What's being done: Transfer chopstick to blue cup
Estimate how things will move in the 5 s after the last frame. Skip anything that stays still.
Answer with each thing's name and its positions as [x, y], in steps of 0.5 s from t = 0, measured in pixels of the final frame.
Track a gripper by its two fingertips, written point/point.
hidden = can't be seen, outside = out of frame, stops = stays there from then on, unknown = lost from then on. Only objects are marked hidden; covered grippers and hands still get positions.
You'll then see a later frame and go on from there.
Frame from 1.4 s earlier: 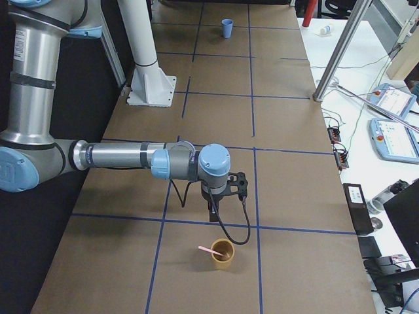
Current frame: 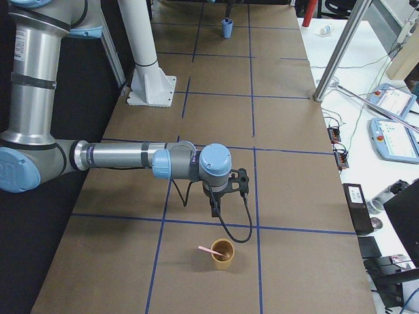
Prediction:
blue cup: [227, 28] [230, 33] [232, 39] [230, 54] [221, 79] [220, 84] stops
robot's left gripper: [227, 19]/[226, 23] [227, 24]/[226, 27] [233, 29]/[233, 29] [226, 53]/[226, 54] [219, 76]/[219, 76] [217, 81]/[217, 82] [217, 77]/[217, 80] [217, 69]/[218, 74] [218, 66]/[219, 71] stops
robot's right gripper: [214, 188]/[215, 211] [213, 189]/[214, 213] [214, 188]/[215, 211] [214, 188]/[216, 211] [216, 187]/[217, 210] [215, 187]/[217, 210] [212, 188]/[213, 211] [214, 198]/[215, 222] [218, 223]/[220, 249] [203, 235]/[204, 262] [205, 240]/[204, 263]

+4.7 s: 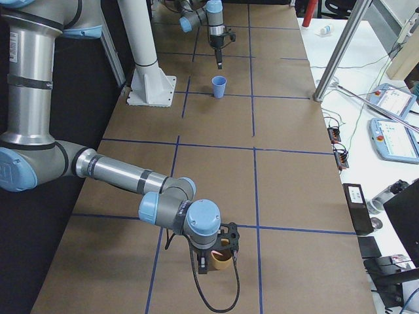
pink chopstick: [213, 252] [217, 241] [222, 230] [220, 193] [215, 150] [215, 123] [214, 96] [214, 70] [215, 68] [213, 71] [211, 76]
yellow-brown cup: [222, 254] [225, 250] [229, 246] [233, 242] [237, 238] stops
robot's left gripper: [218, 66]/[219, 71] [218, 66]/[219, 71] [218, 66]/[219, 71] [218, 66]/[220, 70] [220, 58]/[222, 62] [224, 52]/[226, 55] stops
robot's right gripper: [203, 240]/[203, 266] [206, 242]/[205, 255] [211, 227]/[211, 230] [204, 186]/[204, 188] [205, 138]/[204, 140] [217, 90]/[216, 91] [211, 61]/[210, 63] [211, 58]/[210, 60] [212, 57]/[211, 58] [215, 61]/[214, 62] [219, 61]/[214, 67]

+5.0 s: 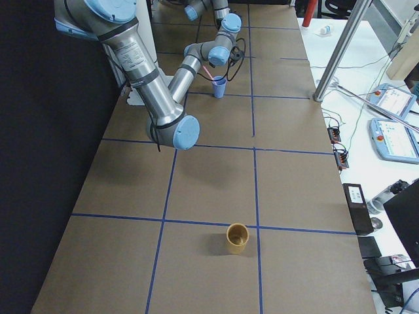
robot's left gripper: [226, 51]/[229, 54] [225, 49]/[227, 53] [225, 38]/[225, 44] [231, 14]/[229, 20] outside/[233, 4] stops
robot's right gripper: [219, 61]/[214, 67] [230, 66]/[219, 78] [234, 106]/[226, 121] [227, 159]/[226, 179] [218, 195]/[223, 218] [216, 200]/[221, 222] [215, 200]/[219, 222] [214, 199]/[218, 222] [217, 198]/[221, 220] [221, 196]/[225, 218] [223, 194]/[224, 216]

